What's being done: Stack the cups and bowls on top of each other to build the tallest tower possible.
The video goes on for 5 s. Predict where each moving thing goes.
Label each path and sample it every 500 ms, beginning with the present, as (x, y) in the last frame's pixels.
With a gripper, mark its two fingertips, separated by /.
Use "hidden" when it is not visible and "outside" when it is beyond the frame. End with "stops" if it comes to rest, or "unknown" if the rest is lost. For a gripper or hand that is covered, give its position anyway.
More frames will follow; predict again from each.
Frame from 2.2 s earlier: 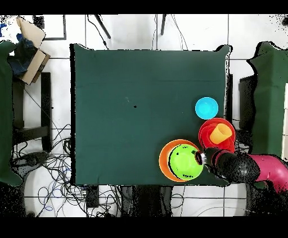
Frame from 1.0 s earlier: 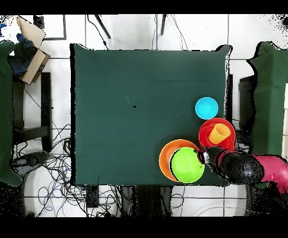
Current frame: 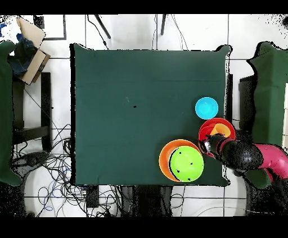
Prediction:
gripper: (197, 139)/(205, 135) (189, 133)/(196, 130) (192, 131)/(192, 131) (193, 135)/(200, 131) (215, 147)/(224, 144) (220, 158)/(228, 155) (212, 164)/(220, 160) (202, 163)/(209, 159) (202, 165)/(209, 161) (208, 167)/(216, 164) (215, 165)/(223, 162)

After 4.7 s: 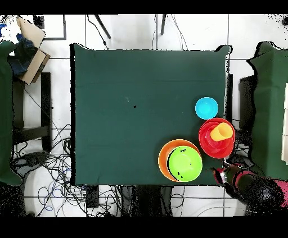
gripper: (213, 166)/(221, 163) (214, 163)/(223, 160) (208, 160)/(216, 156) (204, 156)/(212, 153) (205, 146)/(213, 142) (205, 135)/(213, 132) (198, 130)/(205, 127) (192, 129)/(199, 125) (193, 130)/(195, 129) (196, 131)/(196, 131) (214, 139)/(214, 139)

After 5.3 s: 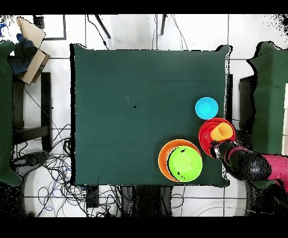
small red bowl: (218, 137) (213, 137) (205, 138) (205, 138) (206, 138) (209, 137) (213, 138) (222, 142) (225, 143) (217, 147) (202, 148)
yellow cup: (222, 132) (213, 133) (201, 137) (201, 137) (202, 137) (206, 134) (216, 135) (229, 140) (234, 143) (229, 146) (213, 146)
gripper: (212, 141)/(212, 141) (202, 144)/(202, 144) (195, 147)/(201, 143) (194, 147)/(201, 143) (195, 148)/(202, 144) (199, 144)/(199, 144) (203, 145)/(203, 145) (214, 149)/(214, 149) (219, 147)/(219, 147) (212, 153)/(212, 153) (194, 156)/(194, 156)

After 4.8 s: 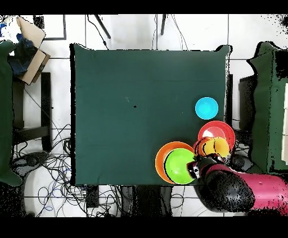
small red bowl: (206, 149) (194, 145) (189, 145) (168, 137) (159, 125) (160, 124) stops
yellow cup: (216, 147) (204, 145) (198, 144) (190, 111) (186, 97) (185, 97) (185, 97) hidden (185, 97) stops
gripper: (199, 156)/(199, 156) (185, 154)/(185, 154) (180, 154)/(180, 154) (175, 157)/(185, 154) (176, 158)/(185, 155) (176, 146)/(185, 142) (177, 113)/(187, 109) (170, 83)/(180, 79) (192, 95)/(203, 92) (210, 115)/(222, 113) (193, 125)/(204, 122)

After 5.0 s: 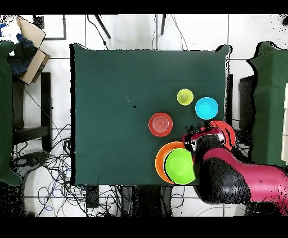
gripper: (195, 125)/(207, 122) (180, 128)/(191, 124) (177, 141)/(186, 138) (170, 152)/(178, 148) (171, 153)/(179, 149) (184, 155)/(193, 152) (185, 150)/(194, 148) (180, 145)/(189, 141) (190, 150)/(199, 147) (200, 155)/(210, 152) (192, 130)/(201, 126)

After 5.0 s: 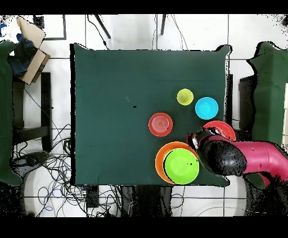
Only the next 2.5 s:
gripper: (192, 128)/(201, 125) (190, 125)/(198, 123) (189, 120)/(197, 118) (189, 117)/(197, 115) (191, 117)/(199, 115) (196, 119)/(204, 117)

